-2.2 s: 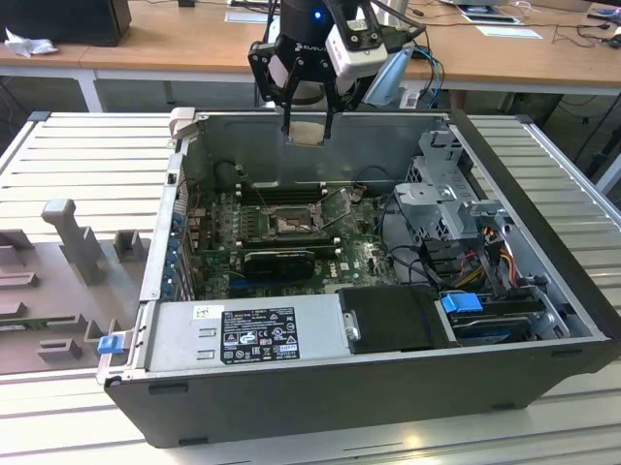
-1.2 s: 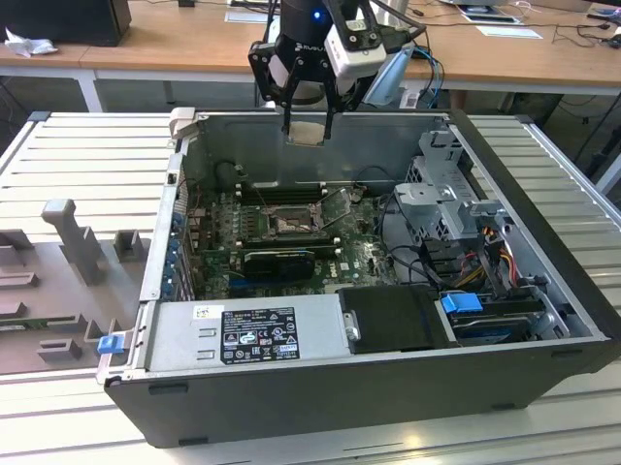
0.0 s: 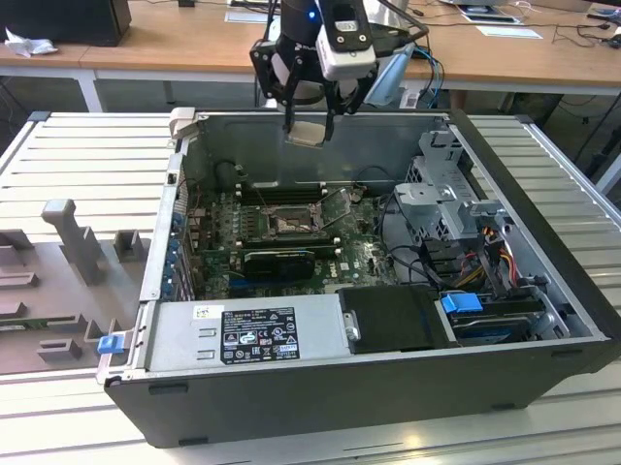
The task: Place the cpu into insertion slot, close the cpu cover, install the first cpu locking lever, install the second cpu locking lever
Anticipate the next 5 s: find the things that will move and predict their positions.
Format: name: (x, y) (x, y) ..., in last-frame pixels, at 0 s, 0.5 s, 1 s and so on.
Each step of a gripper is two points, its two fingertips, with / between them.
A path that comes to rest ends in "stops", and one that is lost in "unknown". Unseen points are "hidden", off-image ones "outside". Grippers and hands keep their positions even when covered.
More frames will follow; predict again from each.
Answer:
gripper: (326, 149)/(292, 143) (326, 152)/(293, 144) (326, 154)/(294, 146) (327, 157)/(296, 146) (327, 159)/(297, 147) (327, 160)/(298, 148) stops

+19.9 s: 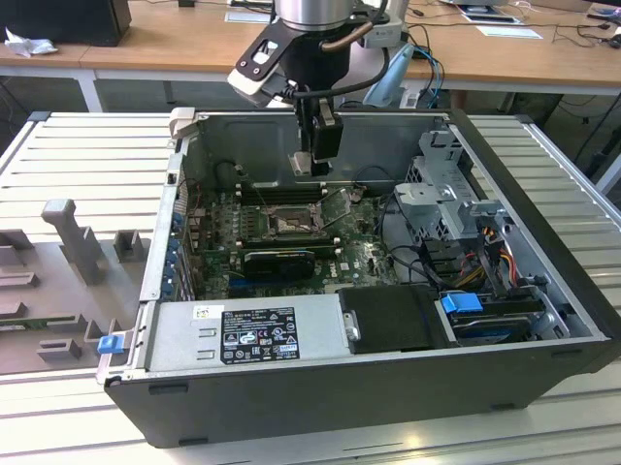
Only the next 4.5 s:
silver cpu chip: (310, 164) (310, 166) (310, 168) (310, 171) (310, 176) (309, 180) (309, 184) (308, 188) (306, 192) (306, 196)
gripper: (319, 187)/(310, 166) (319, 190)/(311, 168) (317, 194)/(313, 172) (317, 196)/(313, 174) (316, 202)/(313, 180) (315, 204)/(312, 183) (314, 208)/(312, 187) (313, 213)/(313, 191) (314, 216)/(310, 194) (314, 221)/(309, 200)

